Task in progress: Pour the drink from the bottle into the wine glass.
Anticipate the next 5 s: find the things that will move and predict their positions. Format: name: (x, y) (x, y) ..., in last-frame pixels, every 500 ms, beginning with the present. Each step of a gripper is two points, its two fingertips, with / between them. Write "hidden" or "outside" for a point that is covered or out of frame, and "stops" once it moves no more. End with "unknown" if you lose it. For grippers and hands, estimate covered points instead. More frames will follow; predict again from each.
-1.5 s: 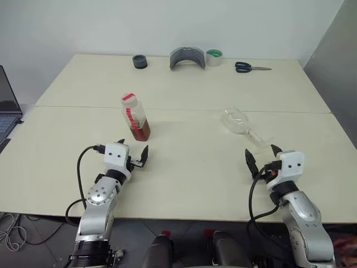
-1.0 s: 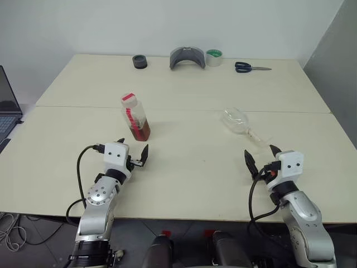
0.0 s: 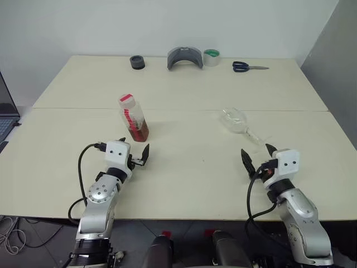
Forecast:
clear bottle with reddish drink: (136, 119) (136, 119) (136, 119) (136, 119) (136, 119) (136, 119) (151, 122) (181, 129) (199, 137) (202, 140) (201, 142)
bottle cap with red stripe: (129, 100) (129, 100) (129, 100) (129, 100) (129, 100) (129, 100) (146, 103) (179, 110) (199, 118) (203, 122) (203, 124)
left gripper: (125, 137)/(149, 143) (124, 128)/(148, 134) (122, 120)/(146, 124) (123, 111)/(148, 115) (123, 108)/(149, 111) (125, 106)/(147, 109) (146, 109)/(161, 111) (181, 117)/(193, 124) (205, 128)/(210, 138) (210, 131)/(214, 142) (211, 132)/(215, 143)
right gripper: (242, 149)/(266, 143) (226, 158)/(245, 144) (210, 167)/(224, 145) (205, 165)/(218, 141) (204, 163)/(217, 138) (204, 161)/(216, 136) (206, 155)/(220, 130) (206, 141)/(222, 119) (193, 129)/(213, 109) (191, 127)/(205, 109) (193, 131)/(197, 116)

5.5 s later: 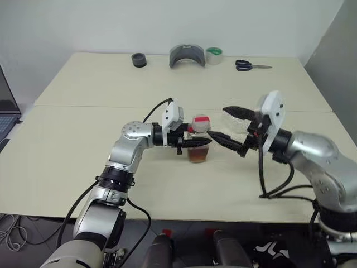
right gripper: (207, 132)/(223, 109) (190, 121)/(215, 104) (192, 123)/(212, 105) (194, 126)/(210, 106) (198, 125)/(214, 106) (189, 119)/(210, 106) (187, 122)/(200, 109) (188, 124)/(195, 109) (190, 127)/(204, 103) (186, 123)/(204, 100) (193, 123)/(211, 102)

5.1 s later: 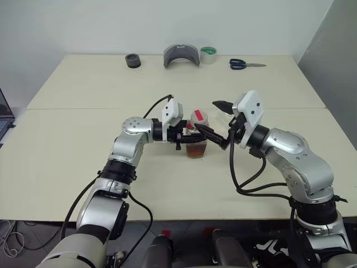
right gripper: (194, 123)/(212, 103) (191, 127)/(208, 104) (184, 119)/(203, 98) (185, 119)/(204, 99) (187, 121)/(206, 101) (189, 122)/(208, 102) (190, 122)/(209, 102) (191, 122)/(210, 102) stops

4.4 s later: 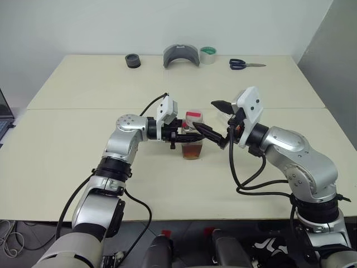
clear bottle with reddish drink: (192, 136) (192, 136) (192, 136) (192, 136) (192, 136) (192, 136) (192, 136) (192, 139) (187, 137) (185, 132) (150, 116)
bottle cap with red stripe: (194, 117) (194, 117) (194, 117) (194, 117) (194, 118) (194, 118) (194, 118) (199, 105) (281, 147) (290, 158) (278, 160)
left gripper: (201, 126)/(205, 137) (201, 126)/(205, 137) (201, 126)/(205, 137) (201, 126)/(205, 137) (201, 126)/(205, 138) (201, 127)/(205, 138) (201, 127)/(205, 138) (201, 130)/(205, 141) (196, 127)/(200, 137) (192, 121)/(197, 131) (150, 103)/(161, 109)
right gripper: (192, 122)/(211, 103) (193, 123)/(212, 103) (194, 123)/(213, 103) (196, 126)/(214, 106) (194, 127)/(211, 106) (189, 125)/(206, 105) (186, 123)/(197, 110) (191, 109)/(203, 97) (273, 147)/(288, 145) (270, 157)/(298, 152) (270, 165)/(288, 146)

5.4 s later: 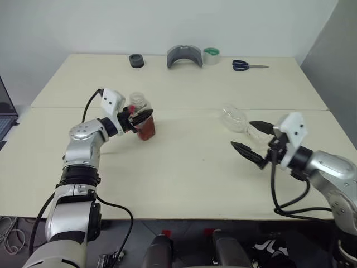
clear bottle with reddish drink: (142, 117) (123, 109) (115, 109) (115, 109) (116, 109) (117, 109) (117, 109) (117, 109) (117, 109) (117, 109) (113, 109)
clear wine glass: (241, 125) (241, 125) (241, 125) (241, 125) (241, 125) (241, 125) (241, 125) (241, 121) (243, 106) (244, 91) (236, 93)
left gripper: (142, 104)/(153, 110) (118, 97)/(132, 99) (104, 96)/(126, 99) (105, 110)/(128, 115) (115, 125)/(137, 134) (142, 133)/(160, 146) (168, 125)/(184, 142) (172, 124)/(188, 141) (173, 126)/(189, 143) (174, 129)/(190, 145) (178, 132)/(192, 148)
right gripper: (231, 142)/(249, 122) (172, 142)/(187, 120) (164, 140)/(179, 119) (164, 140)/(180, 119) (189, 132)/(207, 114) (223, 126)/(245, 111) (235, 127)/(253, 115) (235, 129)/(247, 120) (235, 116)/(245, 109) (234, 102)/(243, 97) (226, 107)/(233, 104)

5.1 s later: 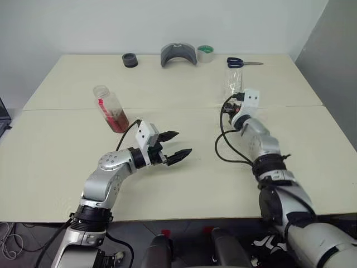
clear wine glass: (234, 94) (245, 116) (208, 114) (185, 112) (186, 112) (186, 112) (187, 112) (191, 112) stops
left gripper: (179, 133)/(192, 149) (173, 132)/(187, 149) (156, 133)/(171, 148) (144, 130)/(161, 144) (142, 119)/(162, 133) (141, 120)/(161, 133) (127, 133)/(149, 143) (106, 133)/(130, 138) (106, 122)/(129, 127) (110, 111)/(134, 115) (111, 108)/(128, 111)
right gripper: (224, 108)/(231, 106) (229, 124)/(235, 124) (199, 124)/(205, 124) (179, 125)/(187, 123) (175, 131)/(192, 123) (181, 141)/(197, 129) (196, 161)/(209, 144) (191, 175)/(199, 149) (187, 177)/(195, 149) (185, 175)/(192, 147) (183, 172)/(192, 145)

